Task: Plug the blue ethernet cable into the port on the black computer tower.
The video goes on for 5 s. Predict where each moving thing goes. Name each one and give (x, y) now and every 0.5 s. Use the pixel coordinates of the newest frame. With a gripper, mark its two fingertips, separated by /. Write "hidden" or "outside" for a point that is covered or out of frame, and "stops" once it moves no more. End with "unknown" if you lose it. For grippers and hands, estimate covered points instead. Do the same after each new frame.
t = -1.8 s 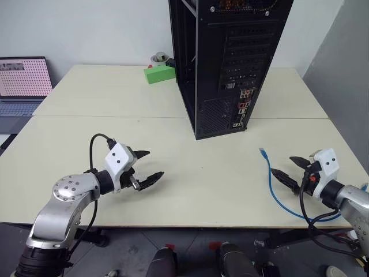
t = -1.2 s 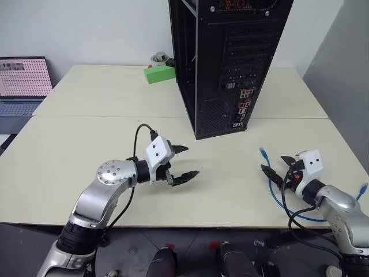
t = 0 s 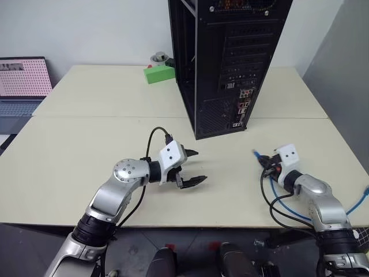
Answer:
blue ethernet cable: (307, 197) (290, 197) (274, 200) (273, 197) (271, 193) stops
left gripper: (198, 153)/(208, 177) (199, 159)/(205, 179) (201, 166)/(203, 183) (201, 167)/(202, 178) (201, 165)/(200, 173) stops
right gripper: (260, 155)/(258, 158) (229, 165)/(227, 169) (205, 177)/(204, 182) (211, 172)/(209, 181) (218, 167)/(214, 182) (218, 164)/(212, 179) (208, 165)/(203, 175) (202, 168)/(199, 174) stops

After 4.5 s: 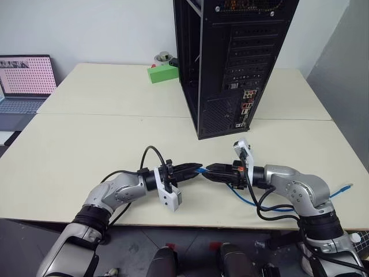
blue ethernet cable: (271, 194) (271, 194) (271, 194) (279, 185) (287, 176) (291, 170) (291, 166) (290, 165) (289, 164) (286, 163) (286, 163)
left gripper: (202, 165)/(199, 173) (203, 166)/(200, 174) (204, 166)/(201, 173) (204, 153)/(208, 162) (204, 140)/(216, 151) (205, 130)/(220, 141) (206, 127)/(220, 138) (206, 127)/(220, 137) (206, 127)/(220, 138) (206, 128)/(219, 138) (199, 127)/(212, 138)
right gripper: (205, 167)/(202, 174) (204, 169)/(201, 173) (204, 169)/(202, 173) (220, 150)/(218, 153) (236, 130)/(233, 133) (247, 115)/(244, 118) (248, 108)/(246, 111) (247, 107)/(244, 110) (245, 106)/(242, 108) (242, 104)/(240, 107) (247, 107)/(239, 112)

